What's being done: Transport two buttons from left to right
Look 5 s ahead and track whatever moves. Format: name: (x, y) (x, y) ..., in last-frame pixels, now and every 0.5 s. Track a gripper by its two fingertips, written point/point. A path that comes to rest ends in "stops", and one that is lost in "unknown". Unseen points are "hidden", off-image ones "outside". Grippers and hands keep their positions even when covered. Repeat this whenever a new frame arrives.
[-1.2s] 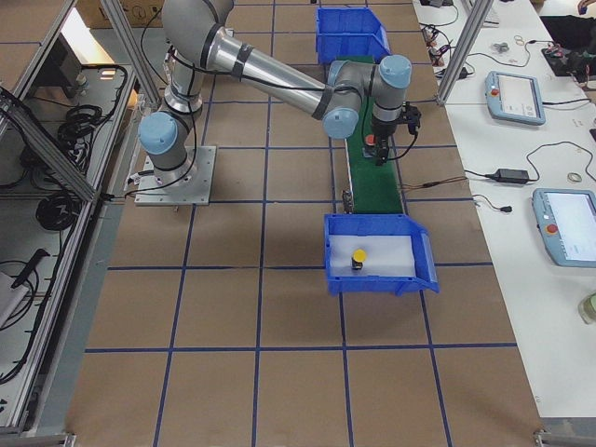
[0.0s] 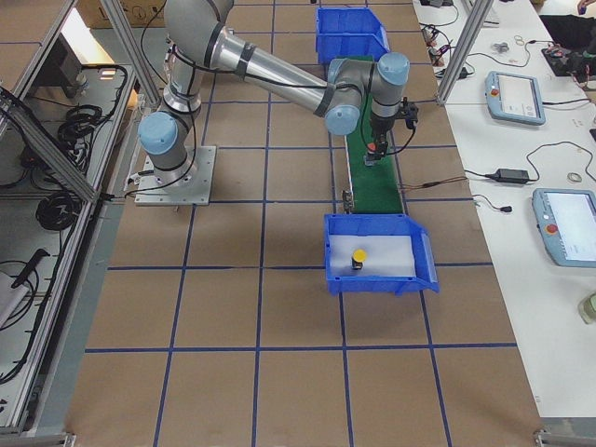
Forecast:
red push button: (371, 154) (371, 157) (372, 161) (377, 174) (382, 186) (385, 204) (385, 231) (383, 242) (380, 246) (378, 250) (378, 253)
robot's right gripper: (376, 136)/(378, 157) (373, 143)/(375, 163) (374, 147)/(376, 164) (375, 153)/(376, 161) (383, 163)/(385, 171) (388, 205)/(391, 215) (391, 229)/(393, 240) (386, 239)/(387, 250) (383, 243)/(384, 253) (382, 244)/(383, 255) (384, 235)/(385, 257)

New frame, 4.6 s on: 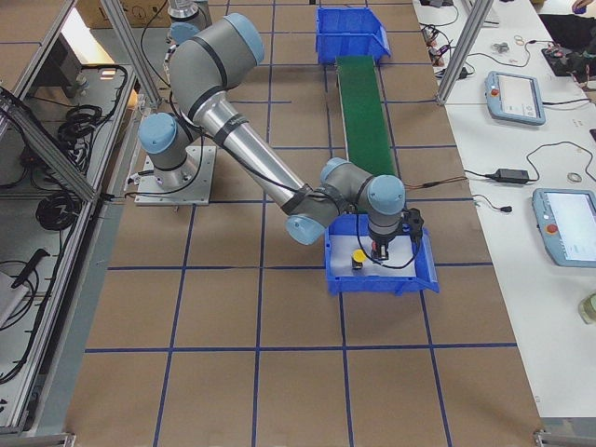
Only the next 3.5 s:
robot's right gripper: (382, 243)/(383, 255) (385, 232)/(386, 254) (375, 195)/(376, 218) (334, 134)/(336, 158) (319, 82)/(321, 103) (324, 67)/(328, 86) stops

